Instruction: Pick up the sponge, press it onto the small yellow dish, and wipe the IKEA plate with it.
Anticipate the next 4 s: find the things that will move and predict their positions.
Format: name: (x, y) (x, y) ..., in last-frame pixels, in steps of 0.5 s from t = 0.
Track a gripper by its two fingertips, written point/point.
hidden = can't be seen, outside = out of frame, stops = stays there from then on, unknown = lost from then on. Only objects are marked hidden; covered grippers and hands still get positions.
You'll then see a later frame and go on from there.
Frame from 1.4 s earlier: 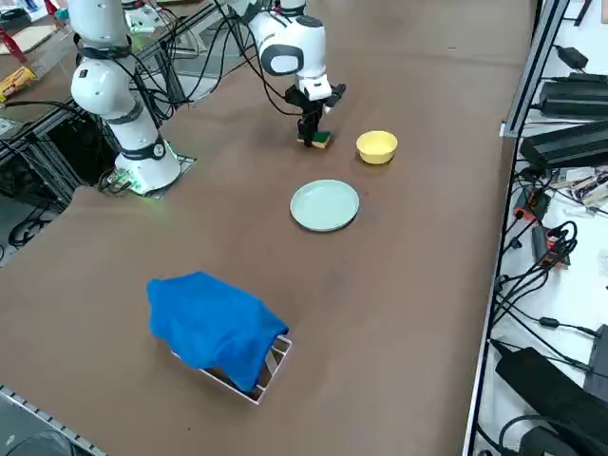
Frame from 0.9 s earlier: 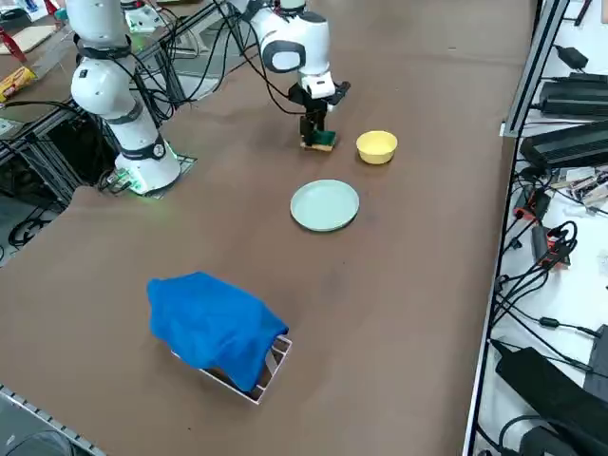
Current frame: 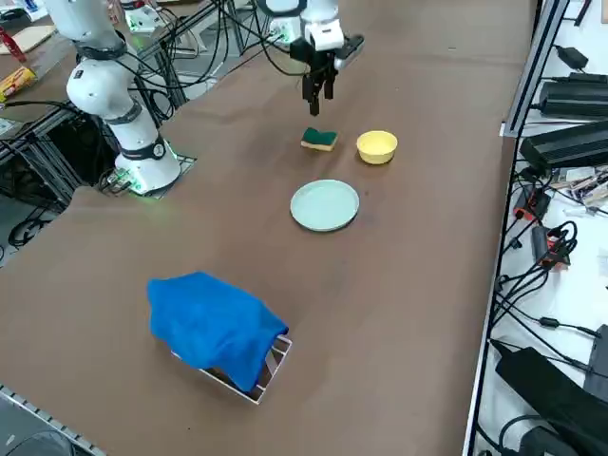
gripper: (314, 116)/(329, 100) (317, 93)/(335, 76) (314, 72)/(336, 54) (304, 53)/(330, 36) (305, 54)/(331, 39) (292, 58)/(319, 42) (287, 56)/(314, 40) (283, 60)/(311, 43) (273, 67)/(304, 49)

